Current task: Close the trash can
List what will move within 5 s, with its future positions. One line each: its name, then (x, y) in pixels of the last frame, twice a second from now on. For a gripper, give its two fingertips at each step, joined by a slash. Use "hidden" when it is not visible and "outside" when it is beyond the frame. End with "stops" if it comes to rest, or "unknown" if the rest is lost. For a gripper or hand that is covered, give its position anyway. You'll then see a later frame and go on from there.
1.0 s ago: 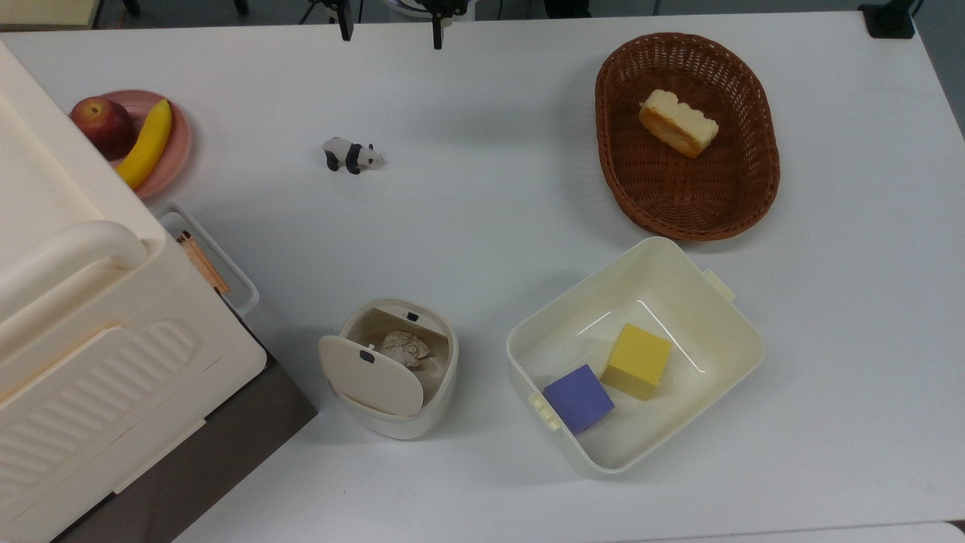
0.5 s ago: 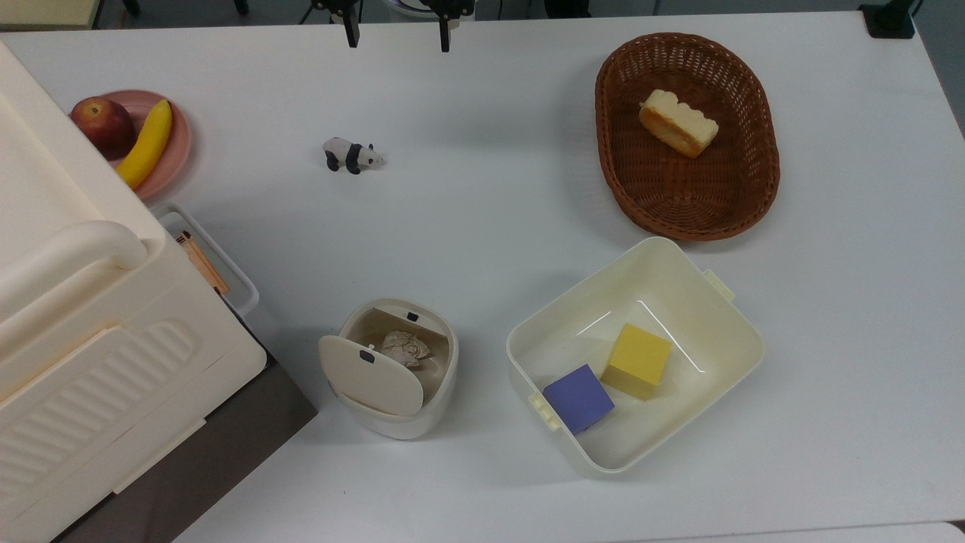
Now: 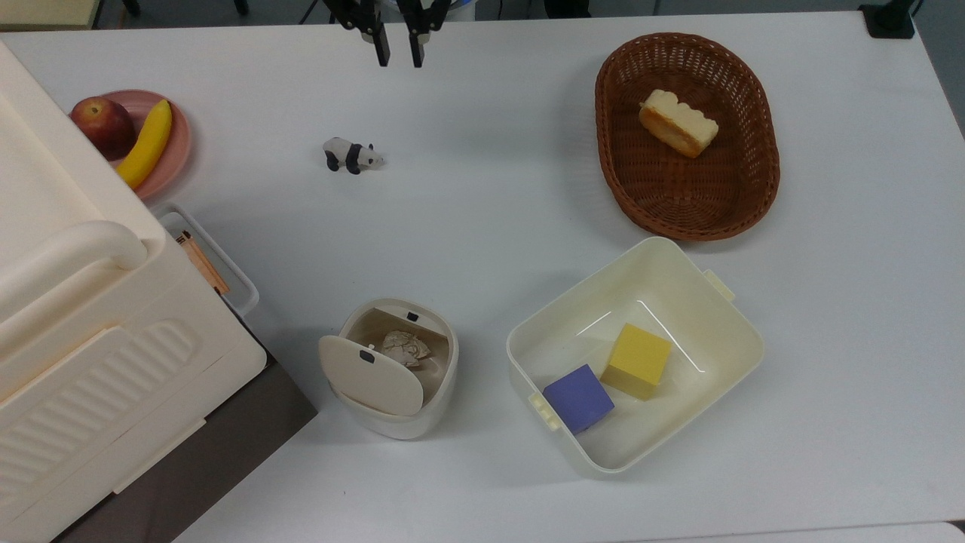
white trash can lid: (371, 376) (371, 376) (371, 376) (371, 376) (371, 376) (371, 375) (375, 371) (384, 360) (391, 357) stops
gripper: (386, 62)/(420, 63) (379, 107)/(380, 107) (271, 250)/(272, 250) (309, 346)/(310, 346) (320, 376)/(321, 376) (337, 379)/(337, 379) (352, 367)/(353, 367) (394, 343)/(395, 343) (407, 339)/(408, 339) stops

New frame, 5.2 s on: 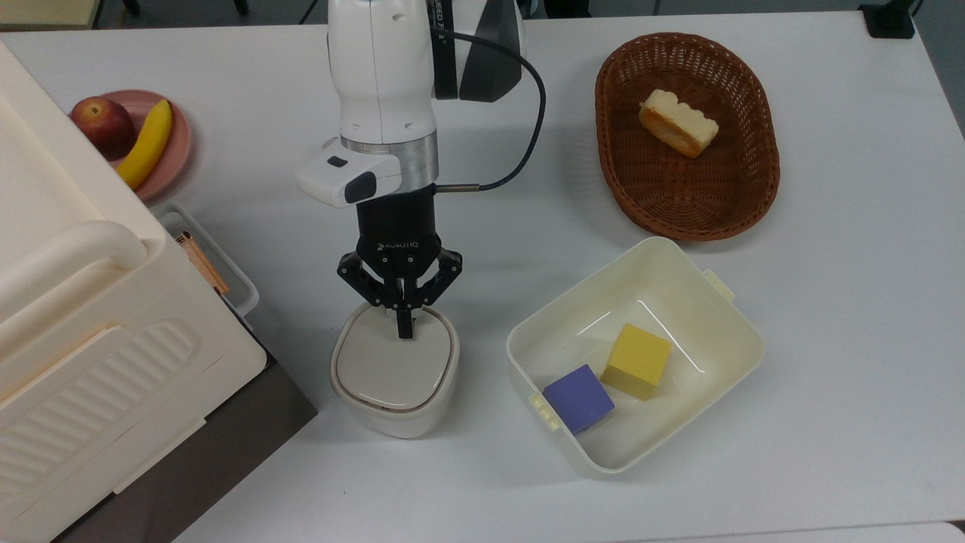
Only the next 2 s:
gripper: (410, 336)/(410, 336) (393, 238)/(395, 239) (382, 82)/(452, 84) (365, 21)/(451, 21) (353, 18)/(439, 17)

